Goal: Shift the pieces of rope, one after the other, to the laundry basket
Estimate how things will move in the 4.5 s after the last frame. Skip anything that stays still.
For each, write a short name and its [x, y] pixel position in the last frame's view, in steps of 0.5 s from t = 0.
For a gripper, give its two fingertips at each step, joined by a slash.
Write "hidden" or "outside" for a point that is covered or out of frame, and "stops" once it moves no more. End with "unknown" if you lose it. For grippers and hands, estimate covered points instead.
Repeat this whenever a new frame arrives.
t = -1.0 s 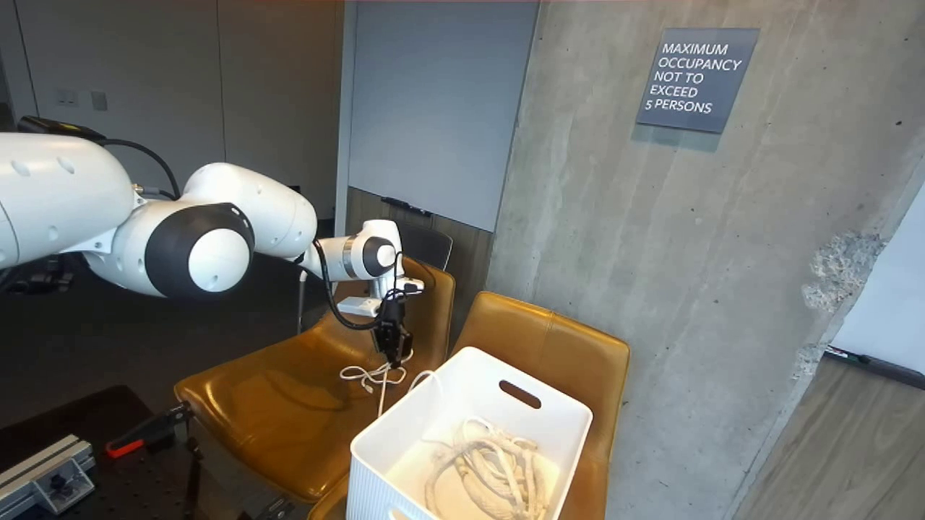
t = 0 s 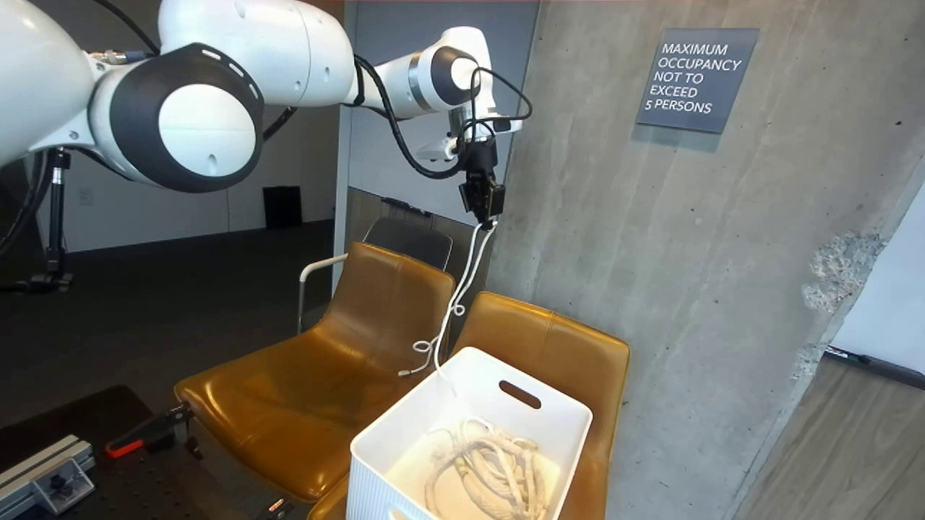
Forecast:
thin white rope: [451, 315] [527, 287] [560, 263] [528, 262] [514, 300] [503, 346] [493, 399] [483, 452] [481, 462] [481, 462]
gripper: [490, 231]/[487, 230] [571, 174]/[568, 173] [588, 113]/[584, 113] [583, 98]/[580, 98] [550, 154]/[547, 153] [543, 264]/[540, 263] [539, 309]/[532, 302] [528, 319]/[510, 303] [450, 341]/[428, 328] [434, 319]/[411, 312]

